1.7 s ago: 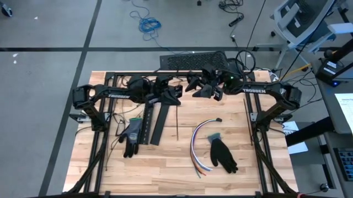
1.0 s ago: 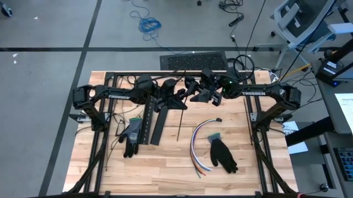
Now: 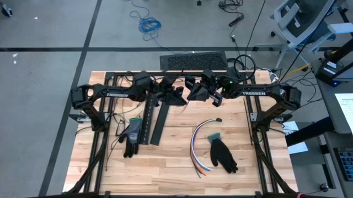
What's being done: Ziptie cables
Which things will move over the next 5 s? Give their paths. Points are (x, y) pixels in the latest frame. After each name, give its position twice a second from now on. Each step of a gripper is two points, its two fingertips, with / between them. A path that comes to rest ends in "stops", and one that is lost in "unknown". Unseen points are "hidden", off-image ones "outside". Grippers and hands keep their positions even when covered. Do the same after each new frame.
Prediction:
black zip tie: (184, 109) (180, 108) (177, 101) (174, 94) (175, 86) (175, 81) (174, 79) (173, 78) (173, 78) (172, 78) (170, 92)
robot's left gripper: (185, 104)/(184, 105) (176, 88)/(174, 89) (165, 86)/(165, 89) (169, 90)/(170, 95) (166, 75)/(171, 83) (166, 71)/(173, 78) (168, 73)/(176, 79) (169, 73)/(174, 76) (171, 74)/(171, 74) (172, 75)/(172, 75) (172, 85)/(172, 85)
robot's right gripper: (188, 98)/(188, 98) (184, 95)/(184, 95) (174, 84)/(174, 84) (171, 83)/(171, 83) (174, 70)/(174, 70) (178, 65)/(178, 65) (175, 66)/(175, 66) (174, 67)/(174, 67) (174, 67)/(174, 67) (173, 68)/(176, 66) (183, 64)/(188, 58)

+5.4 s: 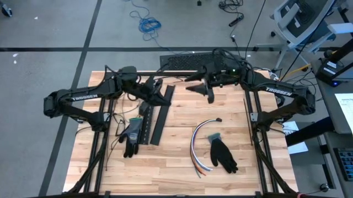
black zip tie: (168, 107) (168, 111) (167, 114) (172, 117) (172, 115) (172, 113) (172, 113) (170, 114) (168, 116) (163, 118) (162, 118)
robot's left gripper: (170, 106)/(170, 106) (170, 107)/(170, 107) (170, 111)/(170, 111) (175, 113)/(175, 113) (174, 110)/(174, 110) (175, 109)/(175, 109) (177, 106)/(176, 107) (176, 111)/(176, 111) (172, 117)/(172, 117) (164, 119)/(164, 119) (163, 121)/(163, 121)
robot's right gripper: (186, 88)/(185, 82) (174, 98)/(171, 92) (176, 102)/(172, 95) (178, 105)/(173, 99) (179, 106)/(174, 101) (177, 106)/(177, 106) (177, 105)/(177, 105) (176, 105)/(176, 105) (177, 102)/(173, 98) (180, 99)/(175, 94) (180, 106)/(175, 100)

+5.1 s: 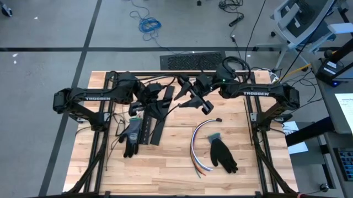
black zip tie: (163, 118) (163, 121) (167, 118) (167, 116) (167, 116) (168, 117) stops
robot's left gripper: (163, 121)/(163, 121) (165, 122)/(165, 122) (170, 117)/(170, 117) (169, 116)/(169, 116) (171, 117)/(171, 117) (172, 116)/(172, 116) stops
robot's right gripper: (179, 105)/(174, 99) (180, 108)/(175, 102) (180, 108)/(174, 102) (180, 111)/(176, 105) (179, 110)/(175, 104) (179, 111)/(176, 107) (179, 111)/(179, 111) (180, 111)/(177, 109) (182, 113)/(180, 112) (180, 110)/(179, 108) (180, 108)/(177, 104)

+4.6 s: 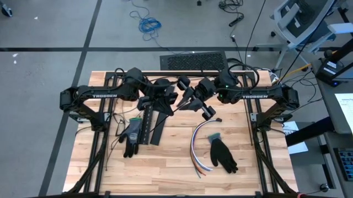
black zip tie: (169, 115) (170, 114) (169, 112) (168, 109) (167, 104) (167, 94) (169, 86) (170, 95) (173, 99) (175, 100) (176, 103)
robot's left gripper: (172, 115)/(172, 115) (172, 115)/(172, 115) (173, 111)/(173, 111) (170, 110)/(170, 110) (169, 102)/(169, 102) (174, 98)/(174, 98) (174, 89)/(174, 89) (180, 100)/(180, 100) (179, 106)/(179, 106) stops
robot's right gripper: (179, 107)/(177, 105) (180, 109)/(177, 105) (178, 107)/(175, 103) (178, 99)/(175, 96) (182, 105)/(179, 102) (187, 98)/(186, 95) (188, 85)/(188, 83) (181, 83)/(182, 82) (174, 85)/(174, 84) (169, 90)/(168, 89) (168, 91)/(167, 91)

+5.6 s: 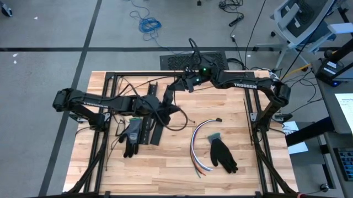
black zip tie: (177, 106) (177, 105) (177, 99) (177, 97) (178, 97) (178, 97) (177, 92) (177, 91) (176, 91) (176, 84) (173, 86)
robot's left gripper: (180, 109)/(180, 110) (178, 105)/(177, 106) (180, 99)/(180, 100) (179, 95)/(178, 97) (178, 94)/(178, 96) (175, 91)/(175, 93) (165, 103)/(165, 105) (174, 97)/(175, 98) (171, 85)/(172, 86) (169, 77)/(169, 77) (171, 79)/(171, 81)
robot's right gripper: (168, 88)/(168, 88) (169, 84)/(169, 84) (169, 83)/(168, 82) (169, 83)/(169, 82) (169, 81)/(169, 81) (171, 80)/(171, 80) (173, 75)/(173, 75) (181, 77)/(181, 77) (178, 86)/(178, 86) (169, 91)/(169, 91) (167, 92)/(167, 92)

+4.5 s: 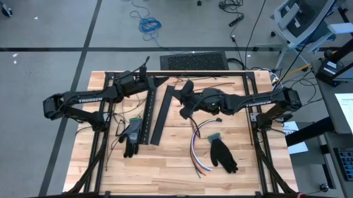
black zip tie: (176, 84) (173, 86) (173, 87) (173, 85) (173, 85) (174, 84) (174, 83) (175, 95) (176, 115) (174, 123) (175, 124)
robot's left gripper: (169, 77)/(169, 77) (171, 79)/(171, 81) (174, 80)/(175, 86) (176, 86)/(176, 92) (175, 83)/(175, 83) (175, 85)/(175, 85) (175, 83)/(175, 83) (173, 80)/(173, 80) (179, 105)/(179, 105) (176, 113)/(176, 113) (177, 113)/(177, 113)
robot's right gripper: (169, 91)/(169, 91) (167, 92)/(167, 92) (167, 92)/(167, 92) (167, 92)/(167, 92) (167, 93)/(167, 93) (167, 93)/(168, 91) (170, 89)/(174, 81) (198, 64)/(204, 58) (185, 77)/(188, 75) (180, 94)/(184, 91) (184, 98)/(188, 93)

